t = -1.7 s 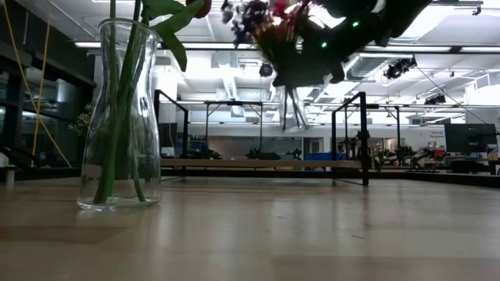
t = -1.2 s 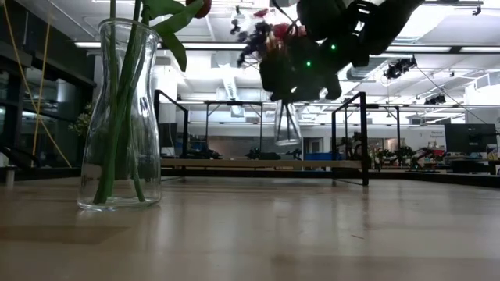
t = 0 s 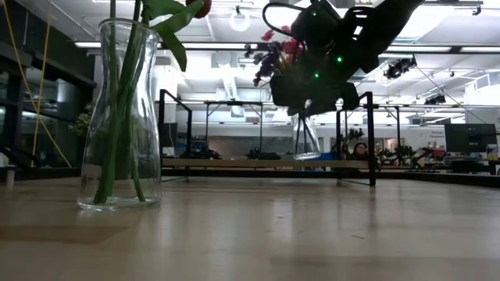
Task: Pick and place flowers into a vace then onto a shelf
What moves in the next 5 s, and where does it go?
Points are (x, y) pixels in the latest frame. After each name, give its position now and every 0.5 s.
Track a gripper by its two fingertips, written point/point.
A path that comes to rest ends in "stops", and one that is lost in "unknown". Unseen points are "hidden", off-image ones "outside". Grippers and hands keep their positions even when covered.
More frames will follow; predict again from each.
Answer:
robot's right gripper: (291, 111)/(303, 112) (293, 114)/(306, 115) (289, 120)/(305, 122) (285, 120)/(300, 123) (282, 122)/(299, 125) (281, 126)/(297, 129) (282, 130)/(298, 133) (280, 133)/(297, 136) (287, 133)/(302, 135) (287, 134)/(303, 136) (289, 140)/(306, 142)

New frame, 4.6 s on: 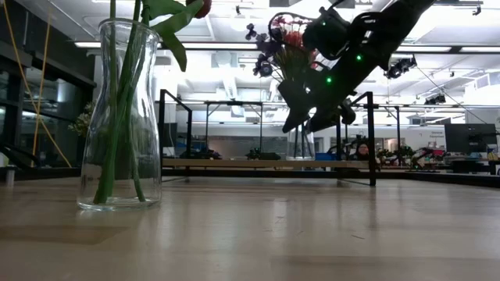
robot's right gripper: (287, 134)/(302, 137) (289, 140)/(306, 142) (288, 140)/(305, 143) (289, 141)/(306, 144) (291, 143)/(307, 146) (292, 144)/(309, 146) (290, 140)/(307, 143) (285, 136)/(303, 141) (287, 137)/(306, 142) (281, 155)/(300, 158) (279, 153)/(297, 156)

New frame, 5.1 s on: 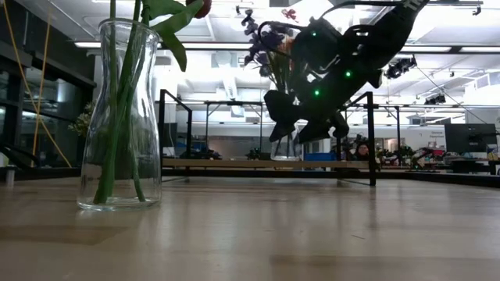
glass vase with purple and red flowers: (289, 87) (281, 89) (281, 89) (280, 89) (279, 89) (277, 89) stops
robot's right gripper: (278, 153)/(296, 155) (275, 145)/(292, 146) (272, 145)/(289, 145) (269, 147)/(287, 149) (268, 146)/(286, 148) (267, 145)/(285, 148) (266, 145)/(285, 147) (262, 143)/(284, 148) stops

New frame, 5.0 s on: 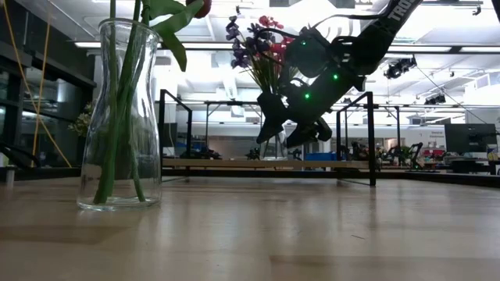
robot's right gripper: (259, 141)/(280, 147) (259, 142)/(280, 149) (261, 144)/(282, 150) (261, 146)/(282, 152) (264, 151)/(285, 157) (271, 157)/(292, 161) (271, 157)/(292, 160) (273, 146)/(293, 151) (267, 141)/(286, 147) (258, 127)/(276, 134) (267, 136)/(285, 141)

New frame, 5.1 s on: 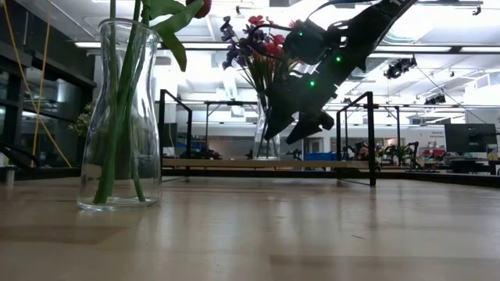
robot's left gripper: outside outside outside outside outside (65, 43)/outside (62, 48)/(41, 6) (66, 50)/(48, 9) (65, 84)/(55, 53) (63, 104)/(57, 79) (94, 129)/(96, 109)
robot's right gripper: (267, 136)/(285, 141) (282, 124)/(300, 130) (304, 76)/(319, 93) outside/(335, 29) outside outside stops

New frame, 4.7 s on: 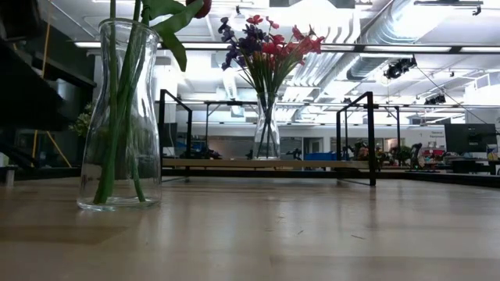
glass vase with leafy thick-stemmed flowers: (127, 98) (128, 98) (128, 98) (128, 98) (128, 98) (133, 98) (139, 98) (148, 98) (159, 98) (163, 98) (163, 98)
robot's left gripper: (76, 108)/(73, 84) (77, 142)/(77, 121) (64, 139)/(62, 113) (73, 132)/(72, 103) (66, 140)/(59, 55) (112, 114)/(101, 53) (131, 100)/(135, 54) (159, 105)/(171, 69) (175, 107)/(191, 74) (178, 108)/(196, 75) (177, 110)/(193, 80)

